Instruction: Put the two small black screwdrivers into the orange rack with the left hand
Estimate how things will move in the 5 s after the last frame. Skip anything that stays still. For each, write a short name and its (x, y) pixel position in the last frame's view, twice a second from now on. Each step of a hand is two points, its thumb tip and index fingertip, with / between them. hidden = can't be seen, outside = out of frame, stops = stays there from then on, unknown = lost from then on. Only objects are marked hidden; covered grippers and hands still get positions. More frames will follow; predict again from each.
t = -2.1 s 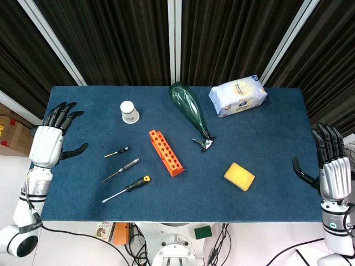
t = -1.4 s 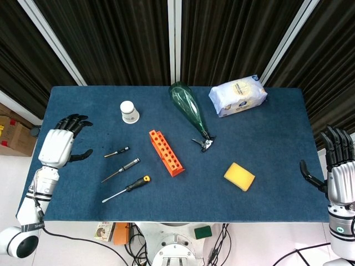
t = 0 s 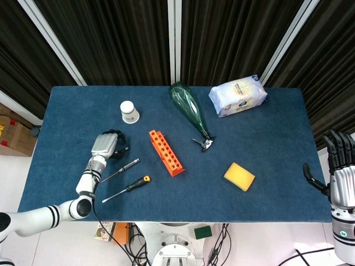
small black screwdriver: (118, 152) (119, 151) (122, 147) (131, 140) (148, 138) (155, 140) (159, 141) stops
left robot hand: (124, 152)/(125, 144) (125, 151)/(125, 145) (127, 147)/(128, 143) (133, 140)/(133, 136) (146, 137)/(146, 132) (154, 139)/(154, 134) (159, 139)/(159, 135) (160, 141)/(160, 134) (160, 143)/(162, 123) (131, 152)/(133, 137) (127, 165)/(129, 153)

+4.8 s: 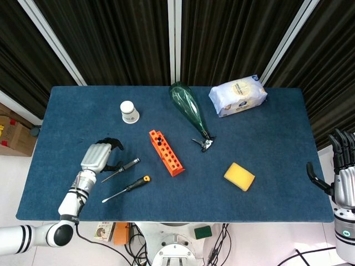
black screwdriver with silver cap: (123, 169) (123, 169) (123, 169) (121, 164) (122, 162) (124, 159) (133, 159) (141, 160) (155, 161) (165, 157) (169, 150)
left robot hand: (121, 162)/(123, 150) (133, 169)/(135, 157) (134, 168)/(136, 158) (133, 165)/(134, 158) (132, 162)/(133, 156) (129, 159)/(130, 152) (132, 158)/(132, 152) (140, 161)/(140, 155) (154, 163)/(155, 156) (165, 159)/(166, 152) (170, 152)/(172, 144)
right robot hand: (309, 163)/(329, 135) (312, 164)/(333, 136) (314, 163)/(337, 135) (313, 162)/(336, 135) (311, 162)/(333, 136) (309, 163)/(329, 136) (307, 164)/(326, 137) (307, 165)/(327, 137) (312, 166)/(334, 138) (316, 165)/(340, 138) (318, 164)/(342, 137)

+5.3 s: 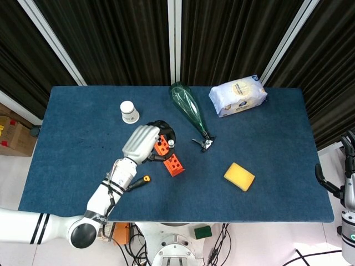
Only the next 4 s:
black screwdriver with silver cap: (170, 149) (168, 148) (166, 149) (165, 154) (167, 157) (168, 156) (168, 158) (170, 158) (171, 157)
left robot hand: (172, 150)/(174, 142) (170, 150)/(171, 142) (169, 150)/(169, 144) (167, 156)/(168, 149) (169, 159)/(170, 152) (170, 158)/(171, 151) (171, 159)/(172, 153) (171, 159)/(177, 148) (153, 157)/(160, 138)
right robot hand: (318, 164)/(342, 137) (318, 163)/(342, 136) (316, 163)/(339, 136) (313, 164)/(335, 136) (311, 165)/(332, 137) (313, 164)/(334, 137) (313, 164)/(334, 136) stops

